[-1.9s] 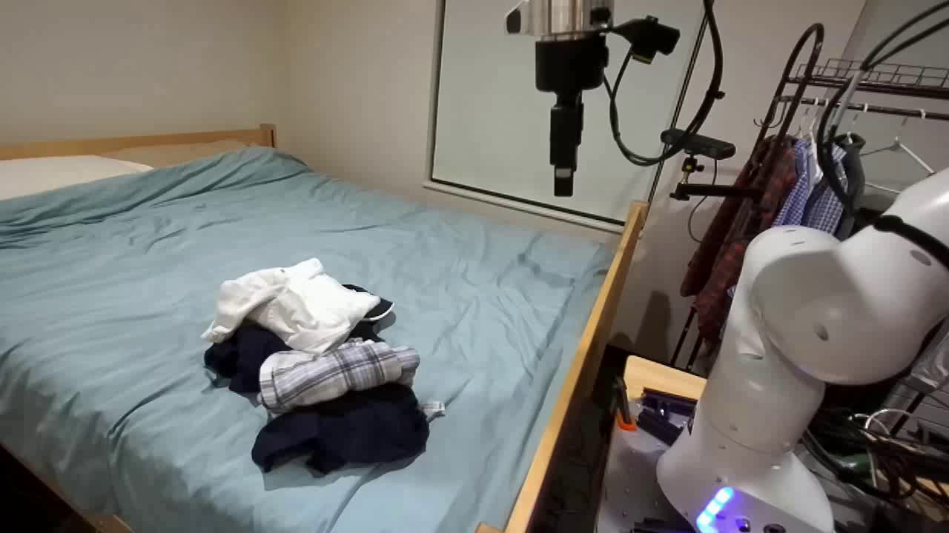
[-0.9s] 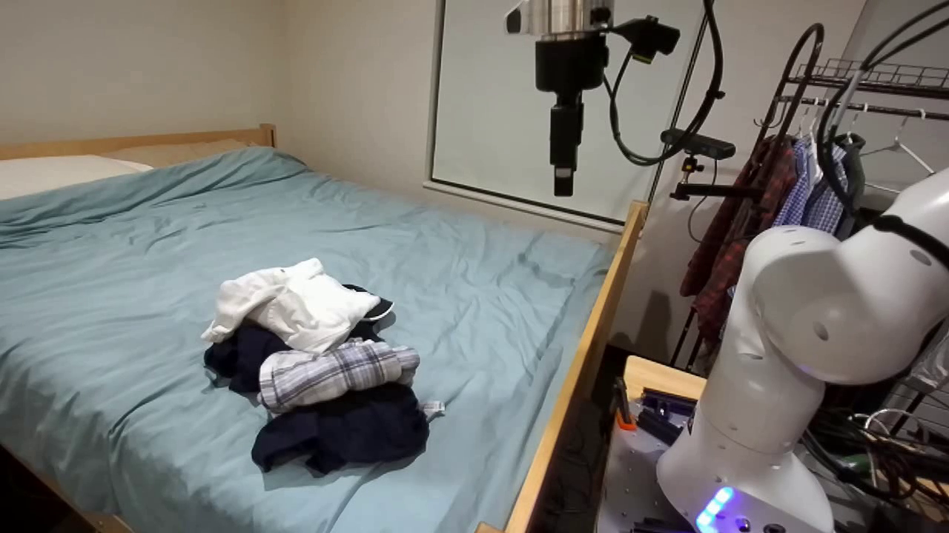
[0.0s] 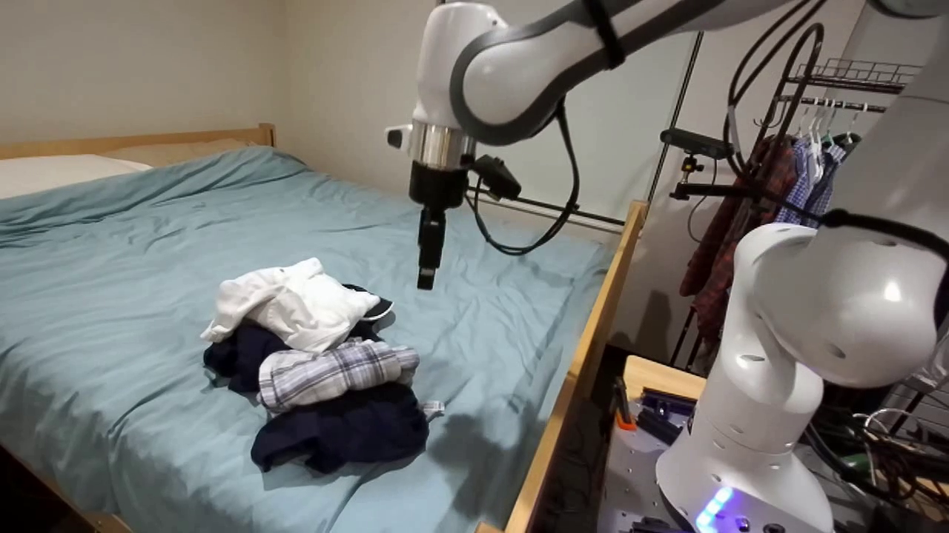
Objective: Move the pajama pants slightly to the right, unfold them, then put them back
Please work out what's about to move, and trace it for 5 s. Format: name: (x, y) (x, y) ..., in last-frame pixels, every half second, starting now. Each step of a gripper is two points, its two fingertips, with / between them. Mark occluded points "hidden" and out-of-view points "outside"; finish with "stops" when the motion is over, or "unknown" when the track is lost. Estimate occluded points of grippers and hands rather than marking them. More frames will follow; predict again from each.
plaid pajama pants: (335, 373) (335, 373) (335, 373) (334, 388) (329, 385) (328, 373) (330, 361) (349, 362) (368, 362) (381, 368) (388, 380)
dark navy folded garment: (342, 426) (342, 426) (342, 426) (341, 434) (339, 428) (339, 413) (342, 400) (359, 404) (376, 408) (387, 416) (390, 428)
gripper: (427, 260)/(425, 286) (395, 302)/(398, 328) (377, 337)/(381, 369) (362, 403)/(366, 443) (360, 402)/(357, 448) (354, 362)/(348, 396) (348, 359)/(346, 371) (359, 354)/(358, 357) (417, 354)/(415, 357) (442, 387)/(441, 389) (443, 395)/(440, 406)

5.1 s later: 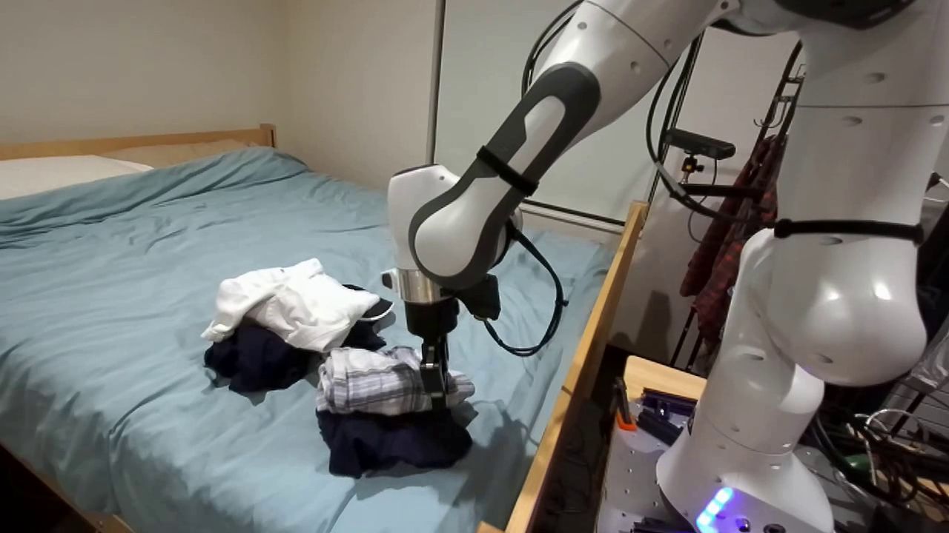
plaid pajama pants: (389, 382) (389, 382) (389, 383) (389, 388) (389, 386) (411, 350) (461, 278) (474, 262) (522, 247) (540, 242) (552, 240)
gripper: (442, 392)/(440, 406) (423, 358)/(420, 386) (381, 376)/(380, 408) (380, 395)/(378, 416) (379, 390)/(379, 397) (401, 332)/(400, 335) (457, 241)/(455, 242) (476, 223)/(474, 224) (522, 215)/(519, 216) (556, 184)/(553, 185) (553, 210)/(549, 211)

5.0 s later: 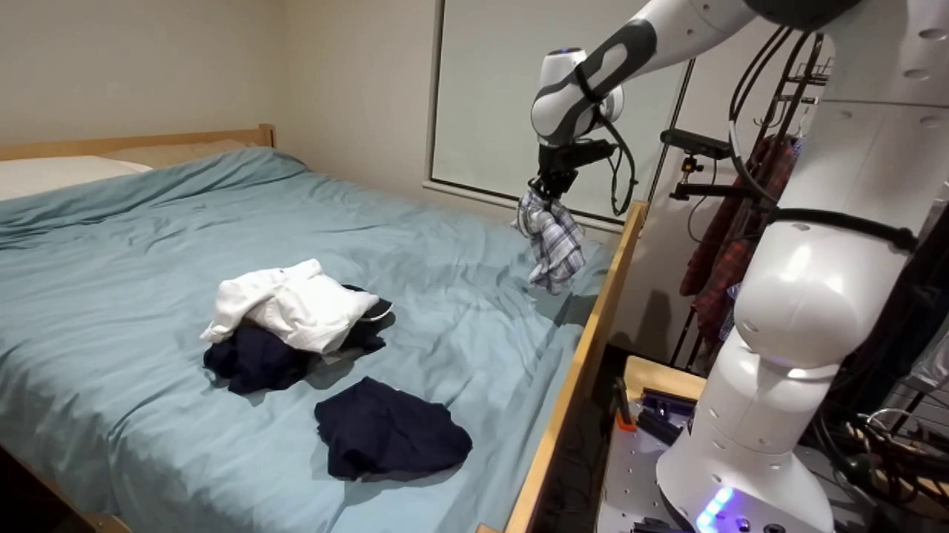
plaid pajama pants: (552, 240) (537, 265) (522, 290) (509, 314) stops
gripper: (553, 210)/(549, 211) (529, 260)/(526, 262) (476, 277)/(457, 284) (451, 267)/(413, 269) (449, 271)/(409, 268) (475, 266)/(438, 265) (539, 268)/(505, 269) (541, 271)/(507, 271) (541, 283)/(508, 278) (533, 286)/(502, 279) (528, 285)/(497, 277)

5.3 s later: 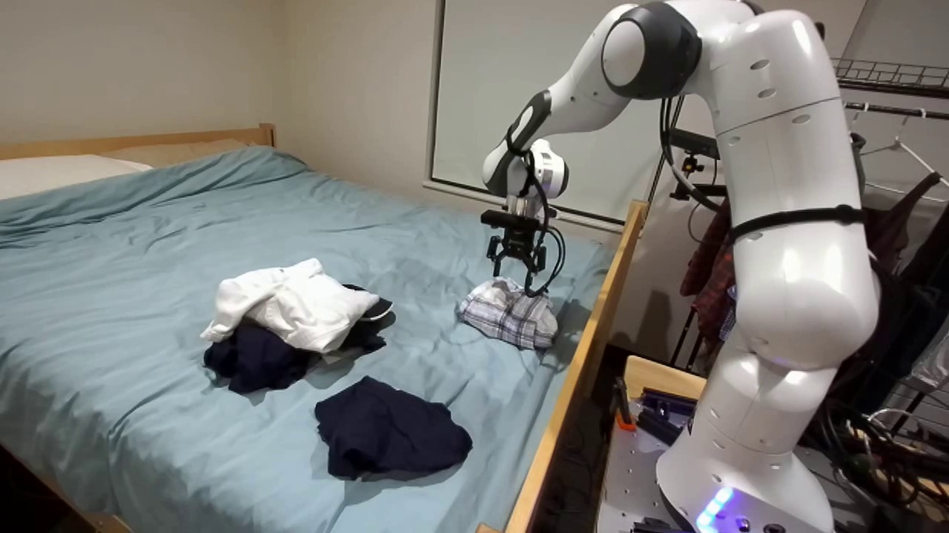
plaid pajama pants: (509, 314) (509, 318) (509, 318) (509, 318) (509, 318) (509, 316) (509, 315) (509, 314) (508, 312) (500, 315) (485, 324)
gripper: (528, 286)/(498, 277) (528, 319)/(503, 307) (518, 322)/(503, 315) (513, 322)/(505, 317) (515, 323)/(497, 311) (520, 311)/(499, 296) (524, 303)/(504, 288) (519, 299)/(508, 292) (509, 290)/(508, 289) (489, 293)/(488, 292) (473, 312)/(471, 312)

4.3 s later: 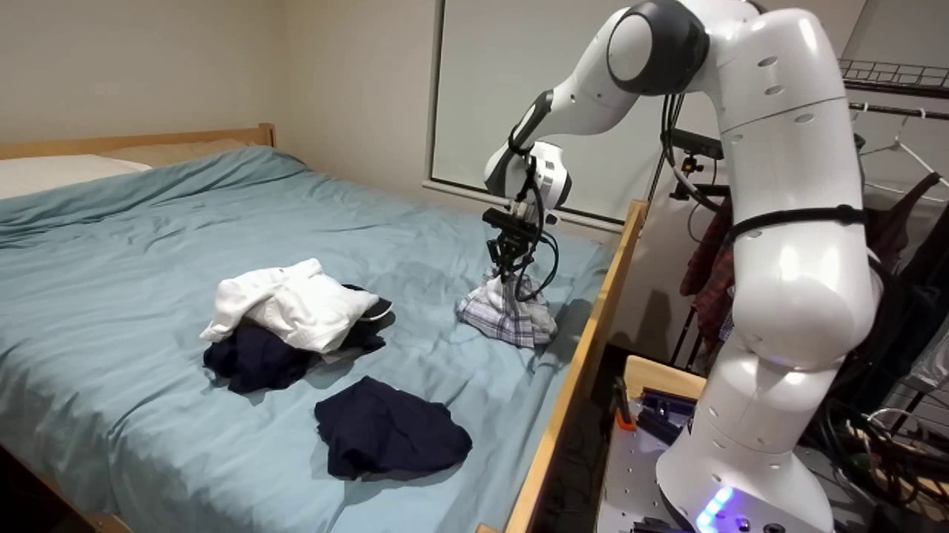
plaid pajama pants: (507, 311) (492, 320) (477, 329) (465, 338) (460, 345) (456, 353) (454, 357) (455, 354) (460, 339) (465, 324) (480, 316)
gripper: (501, 282)/(500, 281) (473, 311)/(471, 311) (467, 319)/(465, 318) (405, 360)/(403, 360) (427, 366)/(408, 372) (449, 335)/(412, 339) (450, 341)/(413, 338) (441, 342)/(423, 340) (443, 332)/(440, 332) (471, 253)/(468, 253) (519, 176)/(517, 175)

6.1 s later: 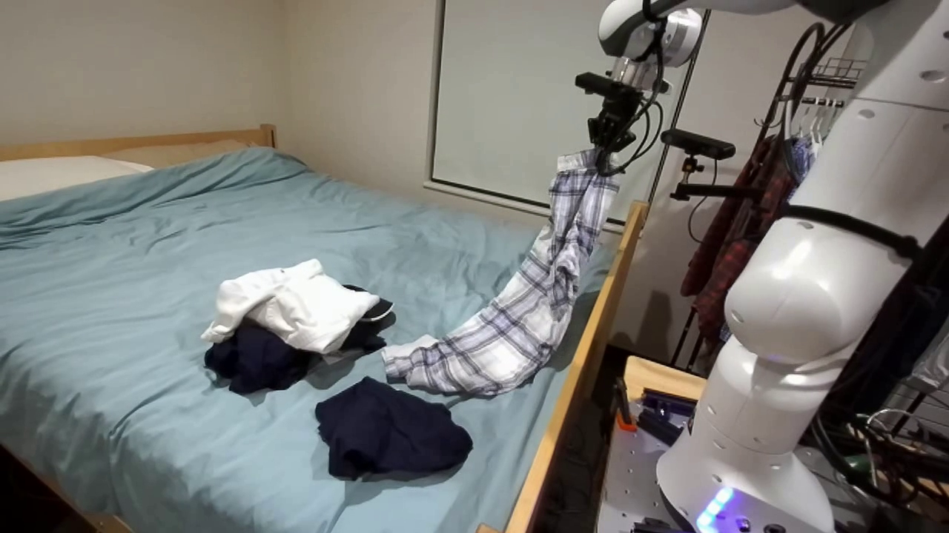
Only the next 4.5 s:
plaid pajama pants: (519, 303) (556, 281) (557, 260) (522, 232) (475, 198) (431, 172) (430, 195) (346, 180) (239, 173) (125, 200)
gripper: (598, 166)/(597, 165) (642, 139)/(641, 138) (597, 136)/(596, 135) (523, 87)/(522, 85) (443, 43)/(441, 42) (413, 13)/(410, 11) (412, 28)/(409, 25) outside outside outside

